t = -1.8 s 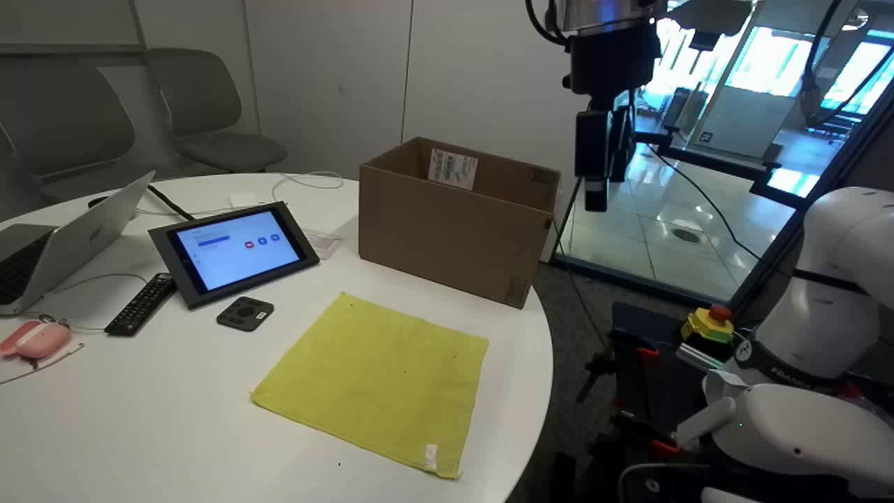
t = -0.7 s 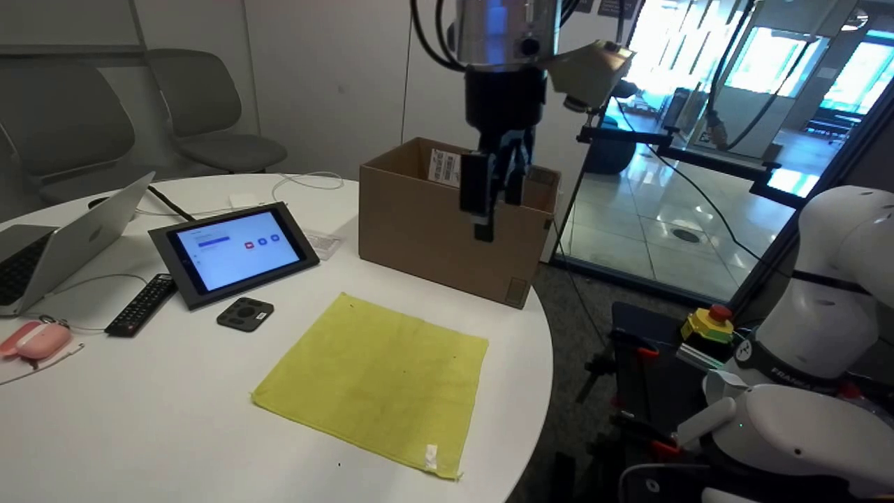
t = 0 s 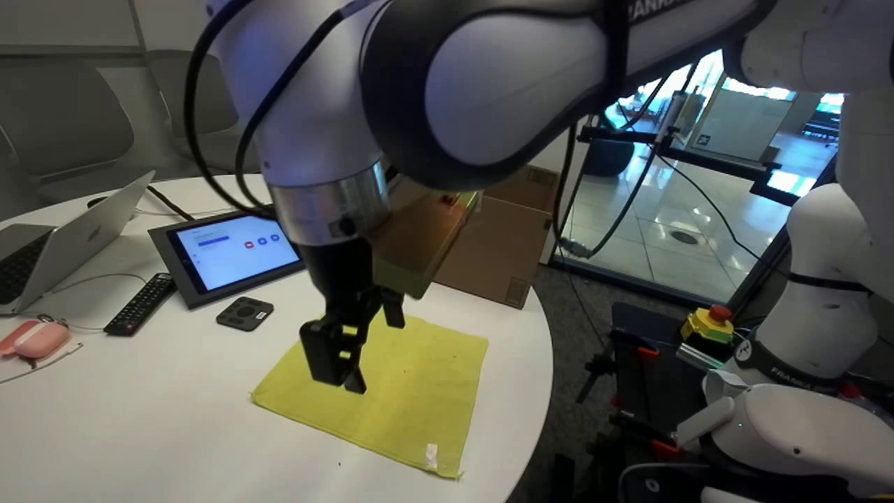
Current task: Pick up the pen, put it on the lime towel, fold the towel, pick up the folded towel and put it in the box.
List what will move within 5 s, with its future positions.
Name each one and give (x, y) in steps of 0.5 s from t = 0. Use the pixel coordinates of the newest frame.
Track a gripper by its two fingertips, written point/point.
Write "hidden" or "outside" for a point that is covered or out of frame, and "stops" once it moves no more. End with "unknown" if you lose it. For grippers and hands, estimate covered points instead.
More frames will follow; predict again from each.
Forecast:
gripper: (395, 324)/(359, 382) (332, 392)/(291, 459) (305, 441)/outside (295, 481)/outside outside outside outside outside (281, 483)/(271, 497) (284, 409)/(274, 421) (334, 340)/(326, 349)

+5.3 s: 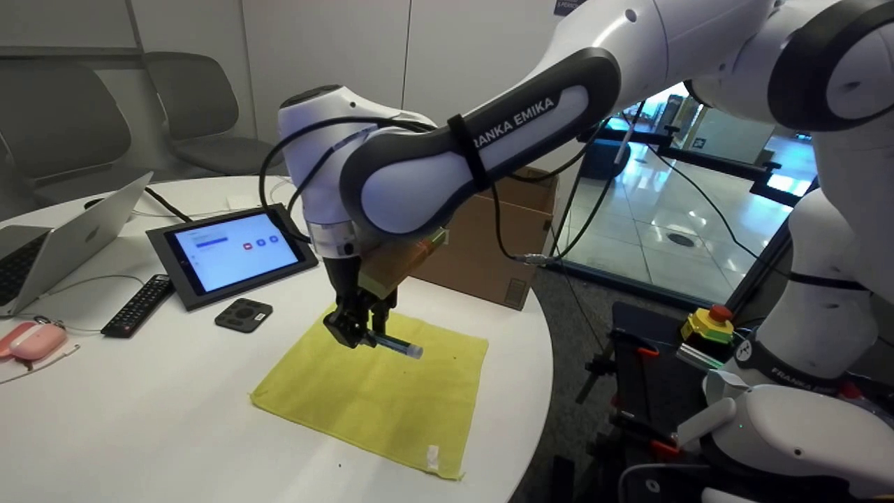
green marker pen: (391, 342) (407, 363) (409, 377) (406, 372) (397, 356) (395, 358) stops
gripper: (376, 336)/(369, 344) (404, 357)/(397, 364) (407, 369)/(400, 375) (402, 365)/(395, 371) (389, 345)/(383, 352) (387, 338)/(372, 357) (401, 321)/(376, 353) (457, 319)/(433, 349) (492, 338)/(464, 363) (491, 336)/(457, 351) (488, 332)/(457, 349)

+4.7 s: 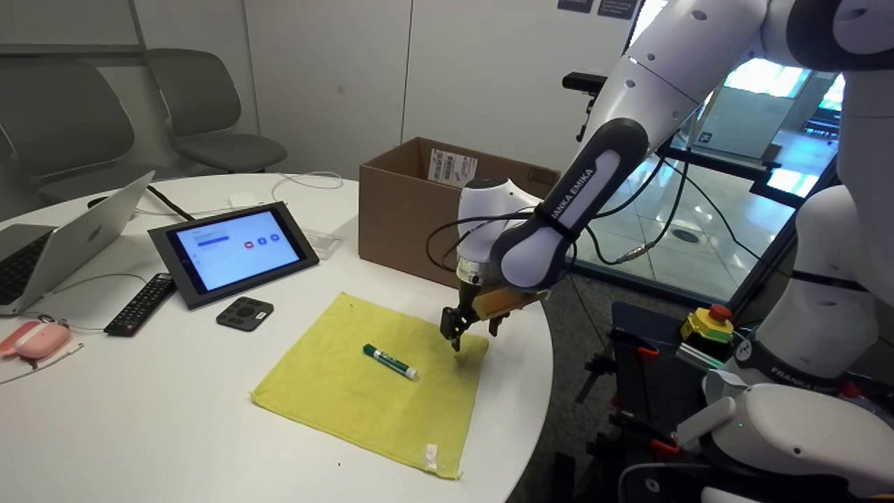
lime towel: (381, 380) (381, 380) (381, 380) (381, 379) (381, 379) (379, 379) (375, 390) (374, 406) stops
gripper: (491, 334)/(457, 348) (484, 330)/(456, 349) (474, 333)/(452, 354) (467, 338)/(453, 353) (455, 349)/(453, 351) (447, 343)/(445, 346) (435, 348)/(433, 351) (419, 412)/(417, 416) (414, 439)/(411, 460) (382, 382)/(365, 433) (385, 339)/(349, 373)

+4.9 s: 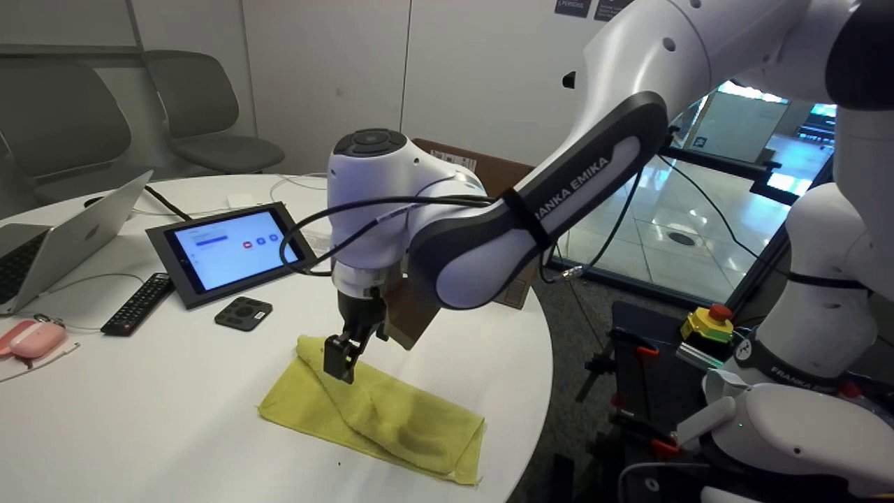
gripper: (380, 339)/(348, 379) (380, 353)/(340, 381) (363, 362)/(321, 388) (353, 369)/(310, 396) (345, 372)/(303, 399) (332, 381)/(311, 394) (323, 382)/(312, 389) (314, 380)/(306, 384) (325, 380)/(313, 388) (337, 373)/(299, 398) (343, 373)/(299, 402)

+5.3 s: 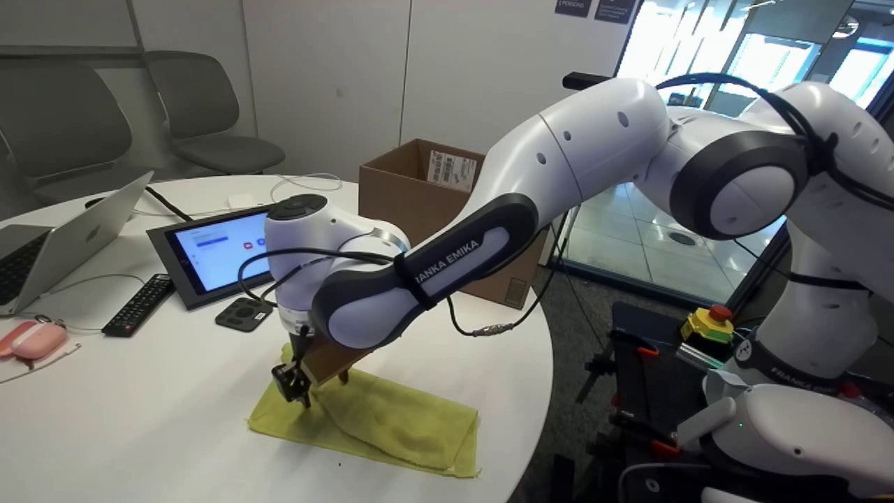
lime towel: (366, 412) (366, 412) (365, 412) (353, 417) (348, 426) stops
gripper: (342, 378)/(307, 402) (331, 389)/(322, 394) (327, 389)/(325, 390) (310, 381)/(308, 382) (311, 430)/(310, 431) (323, 427)/(297, 453) (353, 389)/(311, 437) (421, 388)/(376, 424) (471, 416)/(421, 439) (488, 429)/(436, 439) (492, 429)/(441, 432)

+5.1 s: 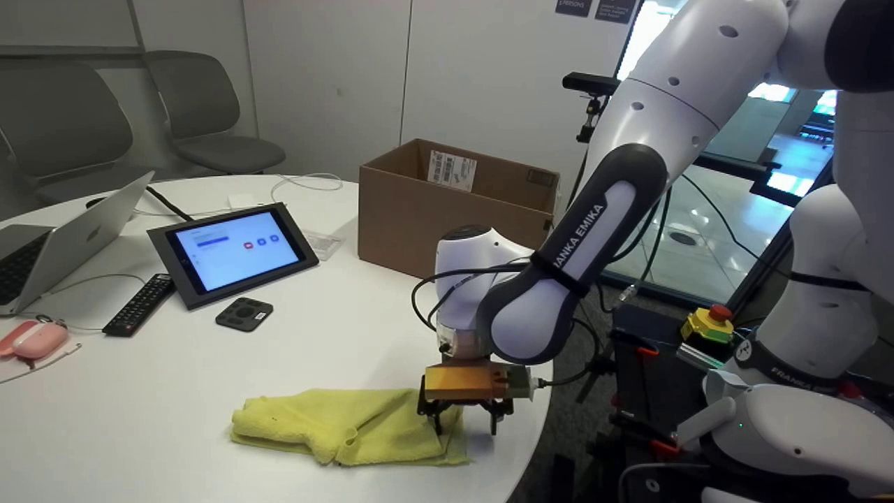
lime towel: (349, 428) (370, 426) (381, 425) (393, 412) (382, 414) (366, 419) (360, 427) (360, 427) (374, 419) (395, 414) (411, 411)
gripper: (491, 430)/(441, 432) (479, 434)/(455, 433) (477, 431)/(474, 430) (478, 391)/(475, 391) (447, 346)/(444, 346) (396, 395)/(392, 397) (373, 436)/(370, 438) (382, 425)/(361, 439) (416, 410)/(372, 438) (443, 407)/(401, 435) (447, 388)/(403, 416)

